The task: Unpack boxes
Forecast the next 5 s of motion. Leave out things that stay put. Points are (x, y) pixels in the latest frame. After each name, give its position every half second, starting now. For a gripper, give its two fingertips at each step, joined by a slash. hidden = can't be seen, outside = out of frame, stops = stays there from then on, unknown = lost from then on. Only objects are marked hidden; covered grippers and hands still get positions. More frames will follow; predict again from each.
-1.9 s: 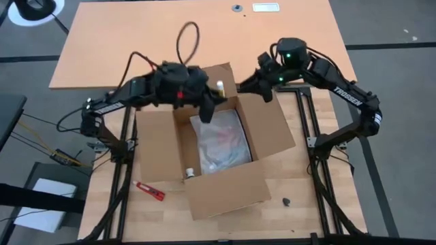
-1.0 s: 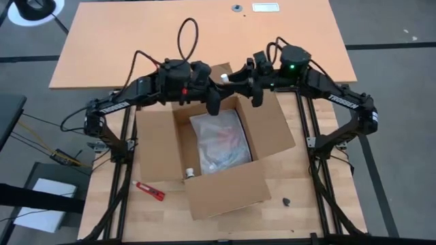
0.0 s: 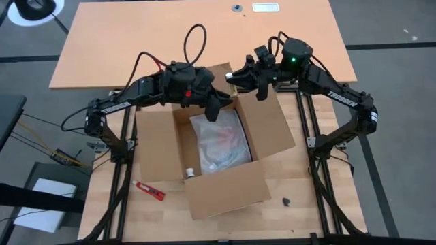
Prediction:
open cardboard box: (213, 140) (213, 140) (213, 140) (213, 140) (213, 140) (213, 140) (213, 140) (211, 140) (204, 141) (206, 140) (209, 140)
translucent white zipper pouch: (221, 142) (221, 142) (221, 142) (221, 142) (221, 142) (221, 142) (221, 142) (217, 143) (206, 145) (208, 145) (211, 144)
slim yellowish vial with white cap: (232, 83) (233, 85) (233, 87) (238, 90) (258, 86) (265, 95) (266, 96) (266, 96) (267, 97) (268, 98) (269, 100)
robot's left gripper: (230, 96)/(233, 101) (230, 96)/(233, 101) (230, 96)/(232, 101) (230, 96)/(233, 101) (237, 110)/(240, 115) (233, 126)/(236, 131) (244, 139)/(247, 143) (217, 148)/(220, 152) (213, 139)/(215, 143) (226, 130)/(231, 137) (225, 131)/(232, 137)
robot's right gripper: (227, 79)/(226, 77) (227, 79)/(227, 77) (229, 84)/(228, 83) (231, 87)/(229, 85) (252, 84)/(251, 81) (258, 94)/(258, 91) (259, 95)/(259, 93) (260, 96)/(259, 93) (260, 96)/(260, 93) stops

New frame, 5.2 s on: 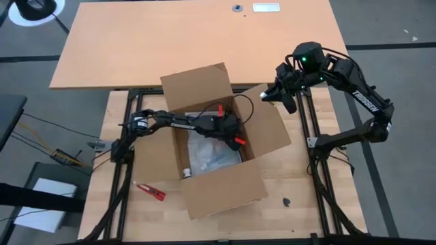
translucent white zipper pouch: (213, 143) (213, 142) (215, 139) (215, 137) (215, 135) (213, 132) (211, 130) (210, 132) (207, 133) (204, 134) (203, 135)
slim yellowish vial with white cap: (269, 100) (269, 100) (269, 100) (259, 108) (248, 116) (241, 122) (236, 129) hidden hidden hidden hidden
round red case: hidden hidden hidden hidden (233, 129) hidden hidden (234, 138) (233, 137) stops
robot's left gripper: (226, 133)/(231, 138) (231, 133)/(231, 133) (230, 122)/(230, 123) (228, 118)/(228, 118) (228, 116)/(229, 116) (227, 112)/(227, 112) (227, 112)/(227, 112) (225, 123)/(225, 124) (225, 124)/(225, 124) (220, 123)/(220, 123) (221, 127)/(221, 127)
robot's right gripper: (262, 99)/(261, 96) (262, 99)/(261, 97) (262, 99)/(261, 97) (260, 107)/(260, 104) (241, 114)/(241, 111) (232, 117)/(232, 115) (229, 126)/(229, 123) (223, 125)/(224, 122) (216, 124)/(218, 119) (236, 131)/(237, 122) (236, 133)/(236, 123)

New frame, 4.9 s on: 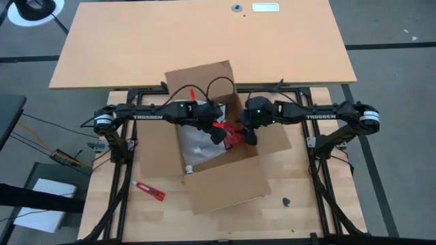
translucent white zipper pouch: (202, 135) (208, 128) (210, 117) (210, 114) (212, 110) (220, 103) (251, 91) (273, 117) (299, 141) (306, 164) (300, 187)
round red case: (230, 135) (237, 134) (243, 136) (246, 138) (246, 138) (246, 137) (246, 137) hidden (245, 137) stops
teal and white tube: hidden hidden hidden hidden hidden hidden (260, 124) (282, 151) (300, 173) (301, 194) (293, 214)
robot's left gripper: (220, 127)/(220, 127) (229, 121)/(229, 121) (232, 106)/(232, 106) (232, 102)/(232, 102) (233, 102)/(233, 102) (226, 98)/(226, 98) (243, 102)/(243, 102) (268, 129)/(268, 129) (290, 147)/(290, 147) (290, 179)/(290, 179) (285, 191)/(285, 191)
robot's right gripper: (236, 133)/(236, 124) (235, 128)/(237, 120) (239, 125)/(240, 116) (242, 117)/(244, 108) (235, 117)/(238, 109) (241, 100)/(242, 99) (271, 91)/(271, 91) (293, 119)/(293, 119) (318, 130)/(318, 130) (320, 165)/(320, 165) (316, 191)/(316, 191)

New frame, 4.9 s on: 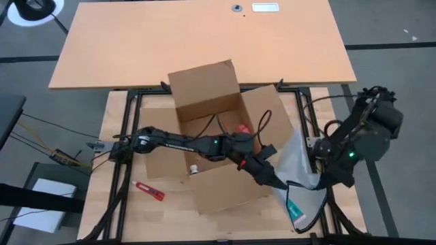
open cardboard box: (217, 136) (215, 134) (215, 133) (215, 133) (214, 132) (213, 128) stops
translucent white zipper pouch: (300, 184) (299, 199) (287, 199) (290, 214) (273, 197) (272, 199) (272, 194) (271, 193) (276, 195) (292, 193) (299, 187)
small bottle with white cap: (194, 170) (190, 167) (188, 165) (188, 165) (189, 163) stops
teal and white tube: (294, 211) (289, 225) (281, 222) (281, 240) (255, 213) (252, 215) (250, 207) (248, 205) (257, 207) (287, 216) (298, 216)
robot's left gripper: (287, 189)/(287, 189) (272, 204)/(272, 204) (266, 213)/(266, 213) (269, 215)/(269, 215) (279, 199)/(279, 199) (281, 193)/(281, 193) (281, 193)/(281, 193) (280, 194)/(280, 194) (280, 194)/(280, 194) (284, 192)/(284, 192) (281, 187)/(283, 190)
robot's right gripper: (318, 188)/(318, 188) (326, 211)/(326, 211) (314, 213)/(314, 213) (310, 224)/(310, 224) (299, 206)/(301, 203) (306, 205)/(306, 199) (308, 221)/(309, 213) (293, 208)/(294, 199) (292, 206)/(292, 205) (307, 203)/(307, 203) (317, 198)/(317, 198)

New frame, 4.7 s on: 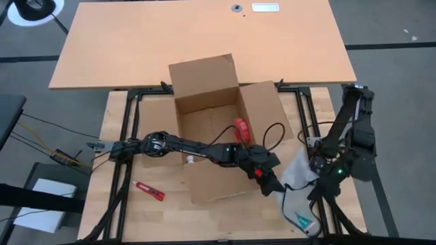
open cardboard box: (213, 128) (213, 128) (213, 127) (213, 127) (213, 127) (212, 127) (212, 128) (210, 131) (210, 136) (212, 140) (211, 140)
translucent white zipper pouch: (300, 192) (297, 183) (294, 175) (289, 170) (284, 169) (282, 169) (281, 170) (281, 171) (281, 173) stops
round red case: (242, 131) (242, 132) (242, 132) (241, 132) (240, 131) (240, 133) (239, 138) (239, 146) (240, 154) (242, 161) (242, 161)
small bottle with white cap: (190, 161) (190, 161) (190, 161) (190, 160) (189, 160) (188, 159) (186, 159) (183, 160) (182, 163) stops
teal and white tube: (304, 222) (294, 212) (283, 201) (276, 195) (271, 191) (268, 192) (267, 191) (268, 188) (268, 186) (268, 187) (268, 190)
robot's left gripper: (283, 190)/(285, 192) (283, 180)/(284, 182) (272, 149)/(272, 153) (241, 118)/(241, 124) (237, 115)/(234, 122) (242, 119)/(240, 126) (235, 129)/(233, 136) (240, 133)/(236, 139) (243, 147)/(239, 153) (234, 149)/(230, 154) (238, 144)/(235, 150)
robot's right gripper: (310, 199)/(310, 199) (319, 197)/(319, 197) (313, 185)/(313, 185) (297, 169)/(297, 169) (286, 168)/(286, 168) (286, 169)/(286, 169) (286, 170)/(286, 170) (286, 171)/(286, 171) (286, 171)/(286, 171) (286, 171)/(286, 171) (288, 176)/(288, 176)

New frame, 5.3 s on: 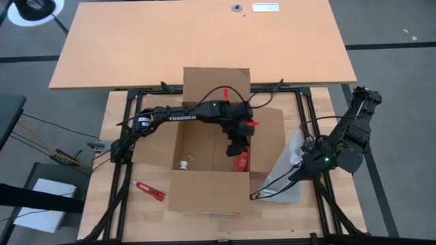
round red case: (241, 161) (237, 161) (232, 161) (230, 161) (223, 161) (222, 161) (236, 166) (250, 171) (264, 176) (263, 185) (263, 187)
robot's left gripper: (248, 145)/(247, 151) (231, 145)/(232, 152) (222, 134)/(226, 141) (224, 144)/(229, 154) (221, 147)/(225, 157) (222, 147)/(225, 155) (234, 134)/(236, 143) (263, 148)/(264, 157) (274, 164)/(272, 174) (275, 175)/(273, 184) (269, 185)/(267, 192)
robot's right gripper: (290, 179)/(290, 179) (292, 183)/(292, 183) (292, 183)/(292, 183) (292, 183)/(292, 183) (292, 182)/(292, 182) (292, 183)/(292, 183) (294, 188)/(294, 188) (296, 189)/(296, 189) (288, 180)/(288, 180) (285, 174)/(285, 174) (285, 173)/(285, 173)

